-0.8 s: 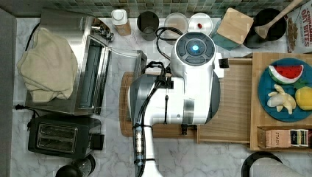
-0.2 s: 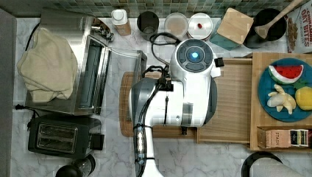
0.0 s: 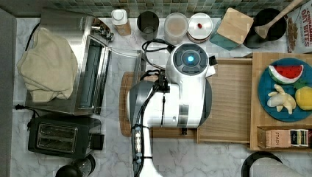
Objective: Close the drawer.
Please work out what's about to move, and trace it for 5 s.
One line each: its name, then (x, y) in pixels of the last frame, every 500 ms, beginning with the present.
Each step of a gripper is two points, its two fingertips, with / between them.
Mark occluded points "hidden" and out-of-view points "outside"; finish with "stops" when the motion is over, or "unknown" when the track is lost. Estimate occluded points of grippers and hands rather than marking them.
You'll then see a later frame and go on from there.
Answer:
wooden drawer with black handle: (223, 100) (223, 100) (223, 100) (223, 100) (223, 100) (225, 99) (228, 99) (233, 99) (250, 100) (266, 100) (274, 100)
gripper: (179, 84)/(174, 82) (173, 87)/(169, 86) (156, 79)/(152, 79) (163, 91)/(160, 91) (174, 103)/(171, 102) (178, 101)/(174, 100) (185, 97)/(181, 98) (189, 97)/(185, 97) (205, 98)/(201, 98) (230, 100)/(226, 100) (233, 99)/(229, 99)

